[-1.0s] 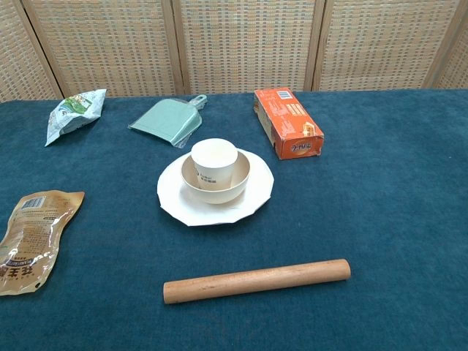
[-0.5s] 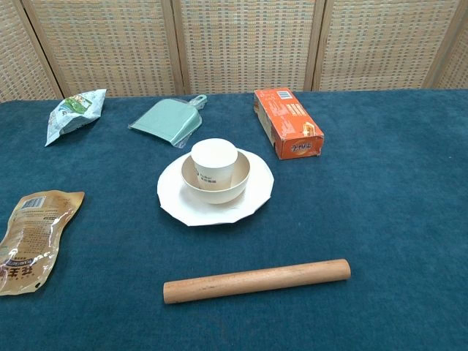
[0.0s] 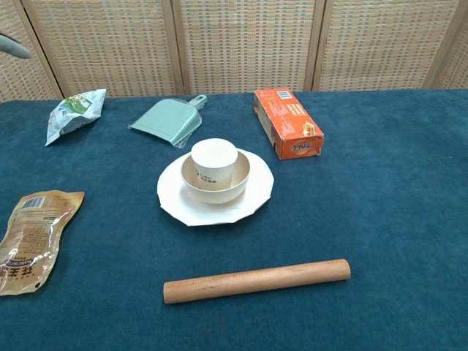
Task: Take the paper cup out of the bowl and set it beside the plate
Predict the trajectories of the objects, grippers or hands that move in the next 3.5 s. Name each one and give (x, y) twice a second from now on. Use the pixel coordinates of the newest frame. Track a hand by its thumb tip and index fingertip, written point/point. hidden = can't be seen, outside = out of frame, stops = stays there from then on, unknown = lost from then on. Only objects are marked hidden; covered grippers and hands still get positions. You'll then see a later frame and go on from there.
white paper cup: (215, 167) (215, 167) (215, 167) (214, 171) (197, 119) (125, 125) (115, 161) (118, 164)
five-fingered robot hand: (0, 113)/(29, 56) (131, 143)/(169, 92) (186, 168)/(222, 127) (200, 167)/(222, 146) (182, 113)/(203, 89) (111, 120)/(131, 97) (98, 158)/(121, 128) (86, 160)/(124, 98)

